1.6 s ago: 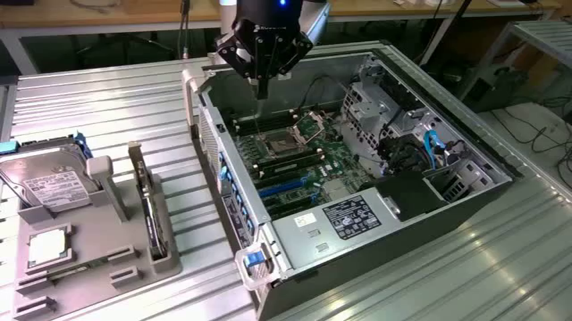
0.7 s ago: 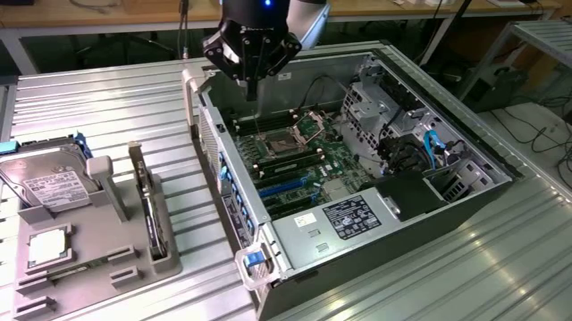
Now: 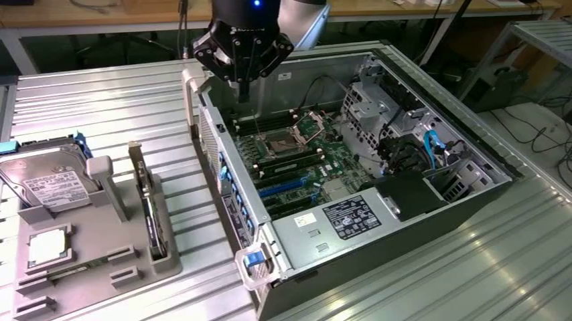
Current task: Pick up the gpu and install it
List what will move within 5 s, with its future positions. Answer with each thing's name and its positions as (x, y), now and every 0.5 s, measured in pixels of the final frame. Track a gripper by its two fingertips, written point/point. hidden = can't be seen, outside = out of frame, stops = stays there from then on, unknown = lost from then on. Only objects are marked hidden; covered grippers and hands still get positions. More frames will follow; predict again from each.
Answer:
gripper: (243, 98)/(243, 98) (239, 99)/(238, 99) (235, 100)/(234, 100) (230, 101)/(230, 101) (224, 102)/(223, 102) (216, 104)/(216, 104) (210, 105)/(209, 105) (206, 106)/(205, 106) (200, 108)/(200, 108) (194, 109)/(194, 109) (191, 110)/(190, 110)

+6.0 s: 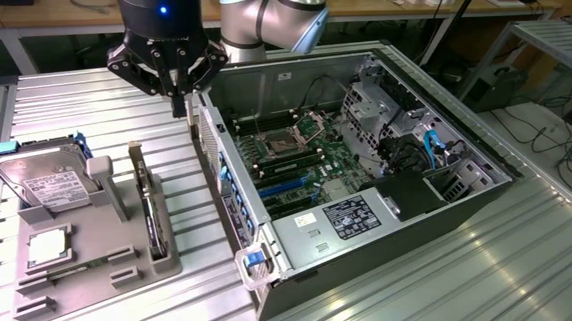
gripper: (181, 113)/(180, 113) (174, 114)/(173, 115) (165, 117)/(164, 117) (151, 120)/(151, 120) (143, 122)/(143, 122) (138, 123)/(138, 124) (131, 125)/(131, 125) (122, 128)/(122, 128) (116, 130)/(115, 131) stops

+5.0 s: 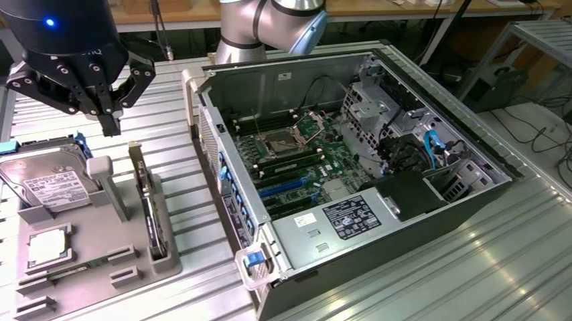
gripper: (114, 131)/(113, 131) (114, 131)/(113, 131) (117, 131)/(111, 132) (129, 128)/(97, 133) (138, 128)/(87, 137) (140, 136)/(90, 146) (142, 141)/(93, 153) (144, 149)/(97, 162) (147, 159)/(101, 172) (149, 166)/(104, 179) (151, 174)/(107, 187)

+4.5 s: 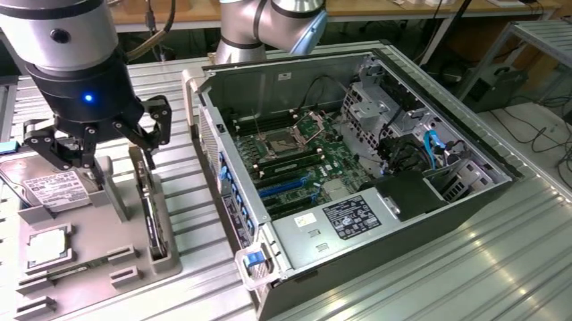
gripper: (149, 166)/(104, 179) (151, 174)/(107, 187) (156, 187)/(113, 200) (160, 192)/(118, 204) (162, 197)/(122, 209) (165, 206)/(127, 218) (168, 211)/(130, 222) (169, 214)/(132, 226) (169, 216)/(133, 227) (167, 218)/(137, 227) (162, 220)/(144, 226)

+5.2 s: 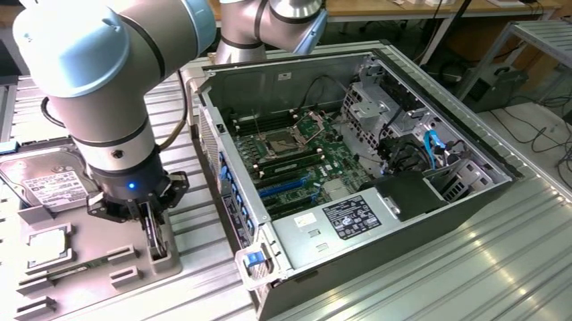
graphics card: (149, 205) (149, 205) (149, 204) (147, 200) (143, 192) (138, 180) (131, 164) (122, 145) (115, 132) (112, 122) (129, 117)
gripper: (160, 221)/(147, 225) (159, 221)/(148, 225) (159, 221)/(148, 225) (158, 217)/(146, 221) (155, 210)/(143, 213) (152, 201)/(139, 204) (145, 182)/(131, 185) (138, 161)/(122, 164) (133, 145)/(115, 149) (128, 132)/(110, 135) (141, 129)/(124, 133)

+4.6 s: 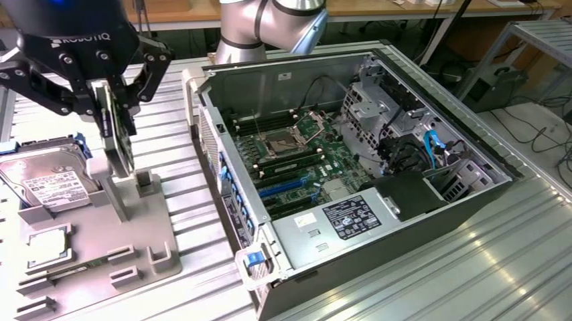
graphics card: (111, 119) (133, 116) (154, 112) (172, 109) (190, 105) (210, 102) (238, 98) (269, 94) (300, 89) (320, 87) (336, 85)
gripper: (129, 131)/(111, 135) (147, 128)/(129, 132) (166, 125)/(149, 128) (183, 121)/(167, 125) (200, 118)/(184, 121) (220, 115)/(206, 118) (234, 112)/(220, 115) (281, 104)/(268, 106) (303, 100)/(292, 102) (319, 97)/(308, 99) (336, 94)/(326, 96)

